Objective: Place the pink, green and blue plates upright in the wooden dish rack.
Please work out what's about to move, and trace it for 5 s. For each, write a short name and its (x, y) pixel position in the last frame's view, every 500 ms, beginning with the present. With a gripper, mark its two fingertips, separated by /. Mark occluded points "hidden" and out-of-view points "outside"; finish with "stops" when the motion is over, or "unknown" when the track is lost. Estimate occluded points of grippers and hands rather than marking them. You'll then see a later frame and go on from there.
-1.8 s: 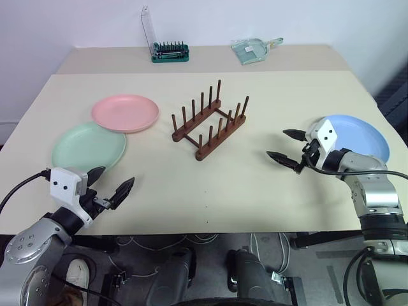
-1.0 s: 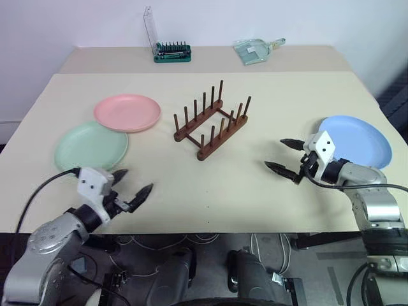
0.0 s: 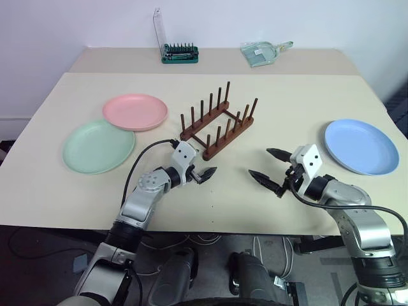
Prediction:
wooden dish rack: (218, 124) (222, 125) (235, 141) (241, 153) (243, 154) (240, 148) (238, 143) stops
left gripper: (199, 152)/(217, 167) (206, 152)/(218, 161) (211, 165)/(217, 173) (200, 176)/(205, 188) (205, 187)/(208, 193) (206, 179)/(208, 180) (201, 172)/(203, 173) (199, 175)/(201, 177) (171, 156)/(176, 160) (100, 124)/(117, 129) (86, 116)/(103, 123)
right gripper: (266, 149)/(248, 170) (264, 148)/(247, 169) (273, 162)/(258, 184) (281, 173)/(269, 192) (277, 178)/(273, 185) (270, 172)/(269, 174) (283, 159)/(277, 167) (311, 149)/(297, 165) (311, 143)/(297, 169) (262, 132)/(256, 169) (234, 129)/(231, 171)

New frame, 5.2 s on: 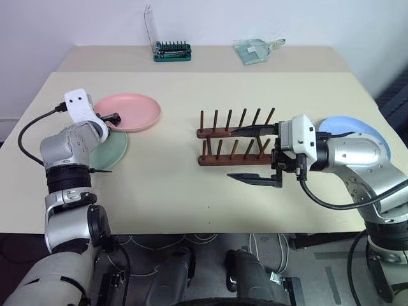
pink plate: (128, 113) (132, 116) (160, 57) (191, 46) (209, 51) (243, 53) (283, 58) (281, 86) (280, 102) (278, 108) (276, 114)
left gripper: (96, 115)/(108, 124) (101, 114)/(107, 118) (122, 49)/(125, 49) (134, 28)/(146, 23) (127, 20)/(151, 9) (115, 27)/(142, 23) (163, 113)/(184, 137) (175, 134)/(193, 159) (157, 143)/(175, 165) (98, 144)/(120, 157) (39, 145)/(65, 150)
right gripper: (229, 133)/(226, 175) (230, 135)/(226, 176) (221, 93)/(211, 135) (214, 80)/(205, 113) (212, 89)/(208, 105) (233, 87)/(231, 92) (286, 67)/(282, 69) (287, 83)/(284, 85) (281, 93)/(278, 100) (263, 97)/(258, 117) (245, 100)/(238, 134)

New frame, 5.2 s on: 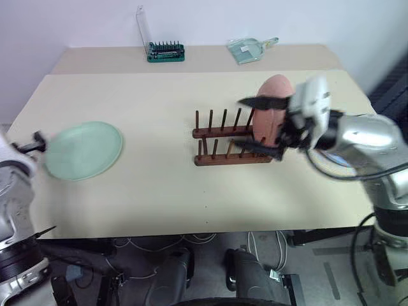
green plate: (84, 150) (90, 148) (91, 147) (91, 147) (106, 116) (151, 63) (169, 65) (187, 66) (204, 50) (229, 60) (239, 88)
left gripper: (16, 145)/(43, 147) (16, 166)/(42, 168) (34, 165)/(59, 167) (50, 157)/(67, 159) (67, 122)/(72, 121) (103, 60)/(109, 57) (116, 58)/(131, 53) (129, 57)/(152, 48) (54, 51)/(86, 38) (158, 129)/(181, 147) (175, 142)/(193, 163)
right gripper: (237, 101)/(229, 141) (213, 125)/(209, 163) (211, 128)/(207, 165) (213, 126)/(209, 163) (213, 116)/(207, 153) (202, 96)/(195, 131) (193, 105)/(190, 125) (184, 115)/(185, 119) (198, 92)/(196, 96) (232, 74)/(228, 78) (245, 87)/(240, 89)

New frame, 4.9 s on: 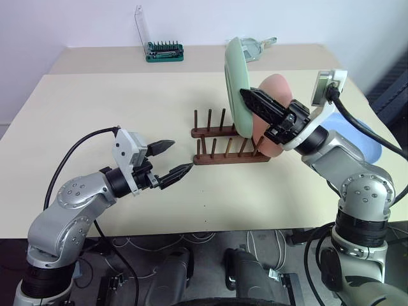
pink plate: (272, 116) (271, 116) (271, 116) (272, 116) (277, 117) (285, 118) (290, 119) (289, 119) (287, 118) stops
green plate: (239, 88) (239, 92) (238, 97) (237, 101) (241, 116) (242, 117) (242, 117) (241, 117) (240, 117) stops
blue plate: (347, 140) (347, 140) (347, 140) (347, 140) (348, 140) (349, 141) (350, 141) (351, 139) (361, 116) (359, 26) (218, 34)
left gripper: (175, 142)/(194, 163) (175, 143)/(193, 163) (175, 144)/(194, 165) (175, 146)/(194, 166) (178, 146)/(197, 167) (183, 147)/(201, 168) (188, 149)/(205, 170) (189, 150)/(206, 171) (190, 151)/(207, 173) (186, 149)/(204, 171) (170, 147)/(188, 167)
right gripper: (244, 88)/(240, 90) (244, 89)/(240, 91) (243, 91)/(239, 92) (242, 93)/(238, 94) (282, 88)/(274, 90) (334, 82)/(320, 86) (377, 102)/(352, 113) (355, 129)/(341, 137) (344, 133)/(339, 137) (342, 53)/(334, 56) (225, 36)/(218, 38)

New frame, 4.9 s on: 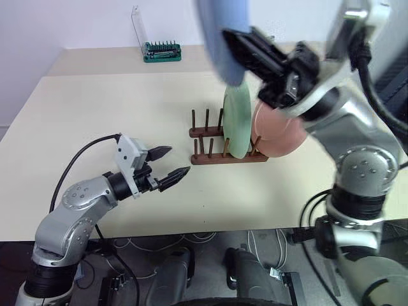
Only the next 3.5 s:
pink plate: (284, 117) (284, 117) (284, 117) (284, 117) (286, 117) (288, 117) (277, 116) (274, 115)
blue plate: (222, 24) (203, 72) (207, 98) (208, 119) stops
left gripper: (172, 147)/(191, 167) (160, 148)/(179, 166) (157, 149)/(177, 166) (158, 149)/(178, 166) (161, 148)/(180, 166) (174, 151)/(191, 171) (185, 153)/(201, 175) (183, 154)/(201, 175)
right gripper: (229, 28)/(222, 31) (208, 68)/(203, 70) (208, 86)/(204, 87) (206, 87)/(201, 88) (223, 74)/(203, 86) (335, 67)/(328, 72) (310, 98)/(308, 102) (310, 114)/(308, 116)

